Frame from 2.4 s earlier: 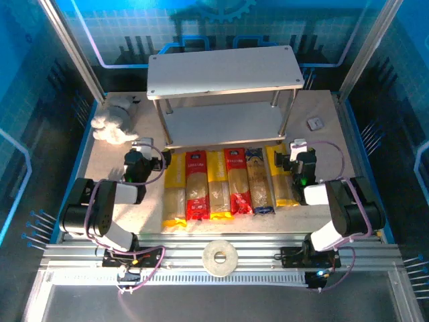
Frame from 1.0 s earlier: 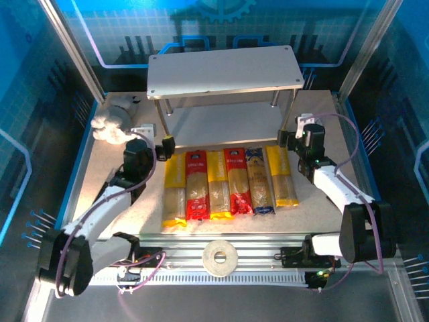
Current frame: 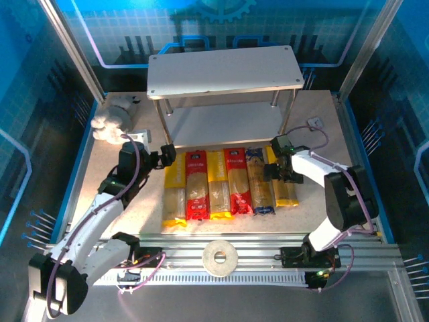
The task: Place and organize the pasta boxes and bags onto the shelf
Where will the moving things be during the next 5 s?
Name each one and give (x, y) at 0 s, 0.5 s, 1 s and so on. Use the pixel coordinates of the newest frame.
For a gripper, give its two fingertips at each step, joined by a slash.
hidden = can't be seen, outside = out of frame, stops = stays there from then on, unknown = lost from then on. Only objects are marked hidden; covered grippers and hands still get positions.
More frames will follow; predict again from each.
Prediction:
yellow spaghetti bag: (282, 176) (280, 176) (278, 176) (273, 158) (266, 135) (262, 120) (260, 115) stops
robot's left gripper: (148, 150)/(170, 147) (147, 150)/(170, 146) (146, 149)/(169, 146) (147, 149)/(169, 146) (147, 151)/(169, 148) (147, 152)/(169, 149) (148, 153)/(170, 149) (148, 153)/(170, 149) (148, 153)/(170, 149) (147, 151)/(169, 147) (152, 143)/(174, 138)
robot's right gripper: (270, 178)/(293, 179) (273, 179)/(290, 181) (279, 179)/(280, 179) (281, 159)/(283, 159) (264, 131)/(266, 131) (265, 123)/(267, 123) (264, 117)/(266, 116) (259, 111)/(261, 111) (252, 114)/(266, 111) (264, 106)/(282, 108) (277, 114)/(295, 119)

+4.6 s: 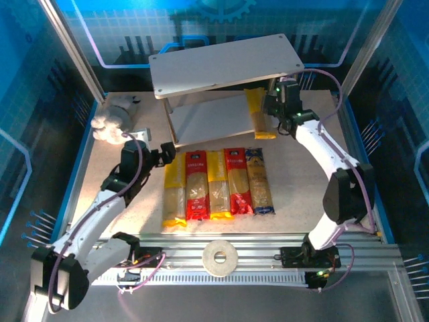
yellow spaghetti bag: (259, 113) (259, 113) (259, 113) (259, 112) (259, 113) (261, 125) stops
robot's left gripper: (147, 148)/(169, 144) (152, 140)/(174, 135) (152, 130)/(174, 124) (161, 124)/(174, 120) (157, 128)/(171, 124) (153, 130)/(167, 126) (146, 134)/(166, 129) (144, 149)/(164, 144) (157, 174)/(177, 169) stops
robot's right gripper: (268, 102)/(286, 104) (278, 113)/(296, 118) (281, 108)/(298, 114) (283, 105)/(290, 107) (285, 109)/(286, 109) (288, 124)/(288, 124) (288, 121)/(304, 126) (275, 136)/(296, 139) (256, 184)/(276, 184) (252, 190)/(272, 189) (254, 190)/(265, 189)

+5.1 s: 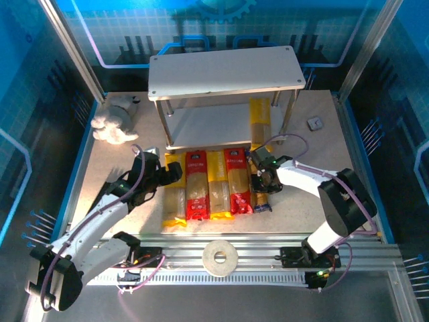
dark blue spaghetti bag: (258, 180) (258, 180) (258, 180) (247, 151) (238, 127) (237, 124) stops
robot's left gripper: (157, 174)/(177, 168) (158, 173)/(177, 167) (159, 172)/(178, 167) (160, 171)/(179, 166) (159, 171)/(178, 166) (159, 172)/(178, 167) (158, 173)/(177, 168) (157, 181)/(178, 176) (162, 194)/(182, 188) (162, 195)/(183, 191) (170, 192)/(180, 191)
robot's right gripper: (255, 189)/(263, 189) (261, 193)/(266, 193) (263, 200)/(268, 199) (244, 162)/(248, 162) (238, 133)/(241, 133) (236, 129)/(241, 129) (234, 123)/(245, 123) (237, 130)/(253, 128) (236, 141)/(251, 138) stops

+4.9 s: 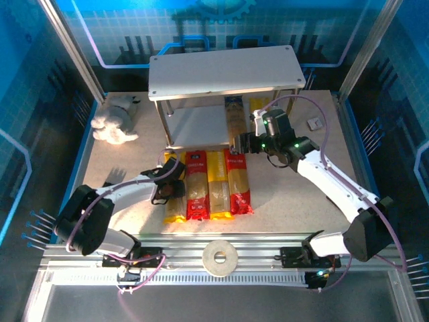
yellow spaghetti bag: (175, 187) (174, 193) (180, 168) (184, 151) (188, 135) (189, 127) stops
robot's left gripper: (168, 192)/(180, 191) (172, 195)/(175, 195) (178, 170)/(181, 169) (187, 141)/(190, 140) (186, 132)/(189, 132) (186, 128)/(190, 127) (183, 126)/(193, 124) (182, 126)/(196, 124) (193, 152)/(209, 153) (182, 160)/(199, 160) (179, 160)/(196, 160)
robot's right gripper: (237, 141)/(254, 137) (238, 141)/(254, 138) (239, 141)/(255, 138) (241, 142)/(257, 139) (242, 145)/(258, 141) (242, 147)/(258, 143) (242, 147)/(258, 144) (239, 159)/(255, 155) (231, 193)/(249, 188) (231, 194)/(249, 189) (242, 190)/(246, 189)

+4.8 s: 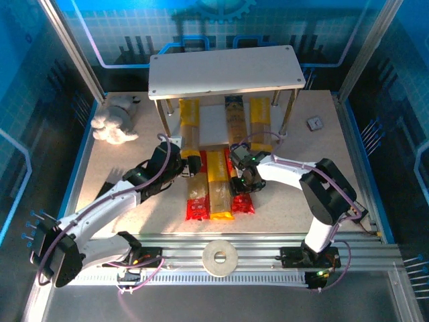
red spaghetti bag: (239, 181) (244, 185) (243, 187) (227, 167) (214, 141) (214, 134) (214, 127) stops
robot's left gripper: (180, 160)/(197, 160) (178, 160)/(195, 160) (176, 159)/(193, 159) (171, 161)/(188, 161) (164, 159)/(182, 158) (161, 160)/(179, 159) (159, 161)/(177, 159) (157, 160)/(176, 159) (156, 161)/(175, 159) (155, 162)/(174, 160) (159, 171)/(178, 168)
robot's right gripper: (236, 193)/(248, 190) (244, 191)/(246, 190) (250, 199)/(253, 198) (230, 179)/(232, 178) (217, 146)/(219, 145) (212, 133)/(214, 132) (215, 132)/(218, 132) (213, 130)/(219, 130) (208, 129)/(220, 128) (206, 130)/(222, 128) (223, 147)/(240, 142)

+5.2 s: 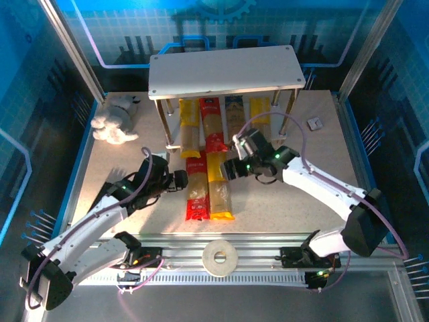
yellow spaghetti bag: (219, 185) (219, 185) (219, 185) (219, 185) (223, 186) (227, 187) (229, 186) (235, 180) (241, 174) (249, 151) (260, 82)
robot's left gripper: (164, 178)/(183, 176) (164, 181)/(183, 178) (164, 180)/(183, 177) (163, 180)/(182, 176) (162, 179)/(182, 176) (162, 179)/(182, 176) (161, 178)/(181, 175) (160, 179)/(180, 175) (162, 176)/(182, 173) (163, 164)/(183, 162) (162, 161)/(183, 159)
robot's right gripper: (225, 170)/(243, 164) (217, 198)/(235, 191) (208, 197)/(229, 189) (211, 197)/(229, 190) (223, 199)/(237, 192) (222, 200)/(243, 190) (221, 201)/(242, 192) (226, 198)/(233, 195) (240, 208)/(244, 205) (253, 173)/(258, 170) (267, 95)/(273, 94)

